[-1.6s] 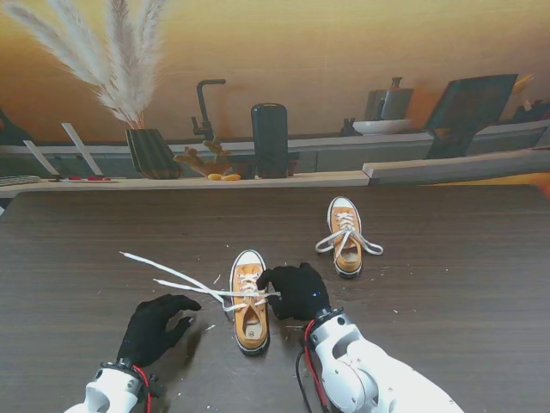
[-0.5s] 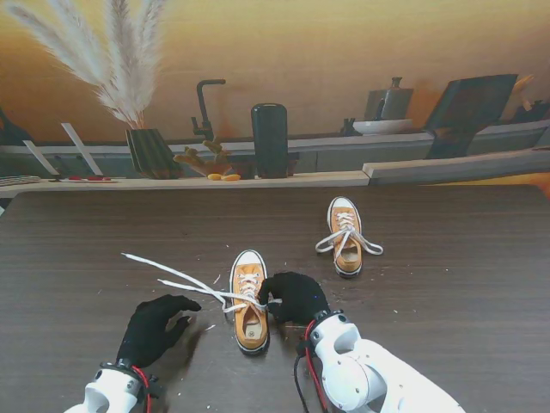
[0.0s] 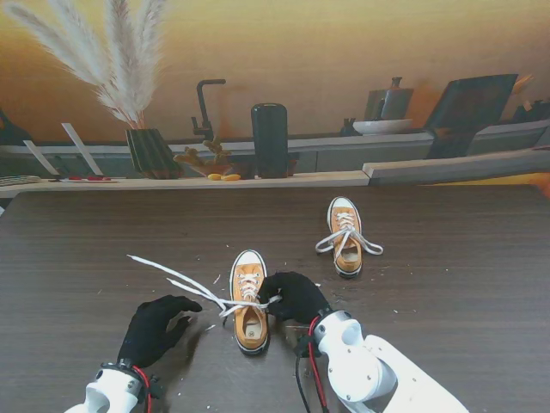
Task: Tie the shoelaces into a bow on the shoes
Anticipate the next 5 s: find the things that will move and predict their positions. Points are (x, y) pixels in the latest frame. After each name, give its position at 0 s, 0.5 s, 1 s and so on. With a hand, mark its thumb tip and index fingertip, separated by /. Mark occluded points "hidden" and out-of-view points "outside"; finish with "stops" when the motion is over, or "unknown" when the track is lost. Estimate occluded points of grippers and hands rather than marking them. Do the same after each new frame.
white shoelace: (219, 291) (223, 291) (226, 290) (230, 288) (233, 286) (238, 286) (245, 285) (254, 286) (253, 290) (250, 296) (251, 301)
right hand: (267, 308)/(262, 301) (271, 304)/(274, 295) (275, 298)/(283, 288) (277, 284)/(283, 276) (280, 271)/(284, 264) (289, 264)/(290, 255) (307, 257)/(308, 248) (338, 254)/(338, 246) (338, 272)/(338, 266) (326, 302)/(317, 297) (338, 316)/(321, 305)

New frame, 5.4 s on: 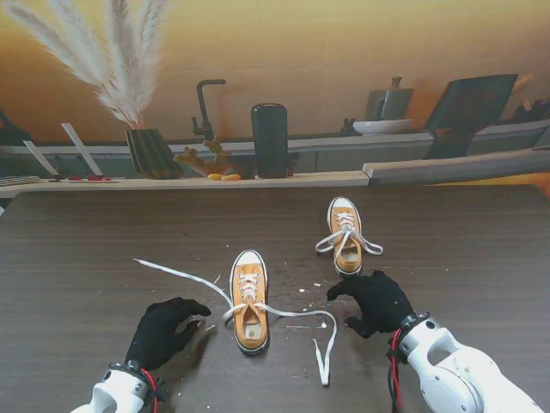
left hand: (199, 322)/(211, 313) (200, 327)/(211, 315) (197, 327)/(207, 315) (198, 327)/(208, 315) (198, 327)/(208, 315) (198, 326)/(208, 315) (198, 326)/(209, 315) (200, 326)/(211, 314) (209, 323)/(218, 310) (223, 320)/(225, 299) (234, 317)/(231, 292)
right hand: (346, 322)/(328, 298) (304, 313)/(293, 288) (285, 321)/(275, 295) (271, 323)/(268, 302) (267, 313)/(270, 302) (268, 305)/(271, 299) (267, 301)/(270, 295) (275, 301)/(277, 293) (294, 294)/(291, 287) stops

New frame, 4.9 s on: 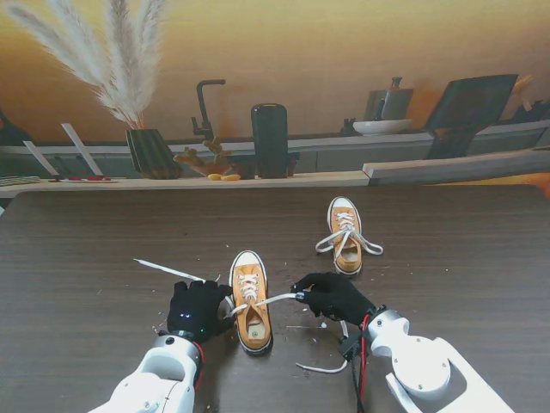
left hand: (235, 318)/(231, 291) (233, 316)/(231, 298) (235, 309)/(233, 300) (238, 293)/(234, 287) (238, 280)/(227, 281) (236, 274)/(221, 277) (232, 269)/(216, 271) (236, 267)/(226, 263) (256, 293)/(258, 271) (282, 293)/(267, 271) (278, 292)/(269, 276)
right hand: (297, 296)/(292, 289) (294, 298)/(290, 291) (292, 299)/(288, 293) (288, 300)/(286, 295) (287, 300)/(285, 295) (289, 299)/(286, 292) (288, 294)/(285, 284) (284, 285)/(279, 276) (278, 276)/(272, 269) (268, 277)/(263, 267) (265, 285)/(260, 273)

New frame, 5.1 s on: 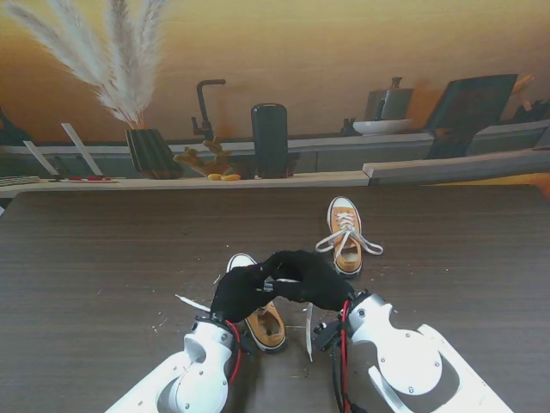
white shoelace: (261, 300) (260, 300) (261, 294) (260, 289) (258, 288) (257, 289) (254, 288) (250, 286) (247, 284) (248, 278) (252, 272)
left hand: (277, 292)/(269, 277) (266, 289)/(272, 281) (268, 286)/(269, 279) (271, 285)/(265, 277) (262, 289)/(257, 277) (247, 290)/(241, 277) (234, 285)/(231, 275) (232, 271)/(231, 261) (239, 255)/(239, 246) (254, 233)/(254, 223) (274, 206)/(273, 197)
right hand: (265, 286)/(260, 274) (280, 314)/(273, 310) (295, 301)/(283, 292) (285, 282)/(272, 253) (279, 280)/(270, 242) (281, 279)/(276, 240) (280, 273)/(279, 238) (278, 262)/(278, 240) (268, 255)/(273, 244) (258, 264)/(260, 256) (249, 279)/(245, 270)

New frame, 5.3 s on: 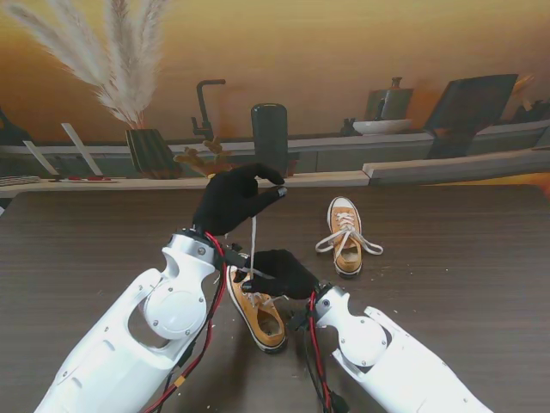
white shoelace: (253, 268) (257, 273) (262, 278) (266, 280) (266, 278) (266, 277) (264, 277) (261, 278) (253, 277) (247, 277) (255, 282)
left hand: (286, 190)/(284, 182) (301, 210)/(301, 193) (317, 231)/(320, 205) (284, 210)/(286, 189) (222, 236)/(228, 219) (223, 271)/(226, 246) (246, 281)/(255, 245) (242, 278)/(251, 248) (217, 270)/(225, 256) (195, 277)/(201, 271) (226, 316)/(228, 299)
right hand: (243, 287)/(236, 279) (242, 290)/(236, 281) (241, 293)/(235, 283) (243, 284)/(241, 275) (243, 276)/(244, 268) (241, 274)/(244, 266) (238, 275)/(242, 267) (236, 277)/(239, 267) (233, 270)/(234, 268) (232, 259)/(234, 260) (231, 257)/(235, 252)

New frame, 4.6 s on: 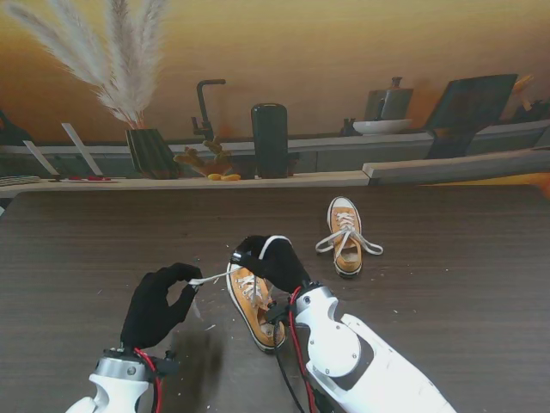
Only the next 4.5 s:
white shoelace: (248, 277) (257, 283) (260, 291) stops
left hand: (195, 285)/(200, 277) (236, 326)/(237, 306) (232, 337)/(232, 313) (230, 324)/(218, 283) (256, 311)/(243, 275) (265, 311)/(248, 282) (268, 311)/(248, 288) (265, 303)/(250, 294) (264, 303)/(258, 295) (257, 302)/(259, 302)
right hand: (232, 257)/(235, 255) (231, 256)/(235, 251) (232, 255)/(235, 250) (233, 258)/(236, 252) (228, 265)/(232, 258) (228, 268)/(231, 260) stops

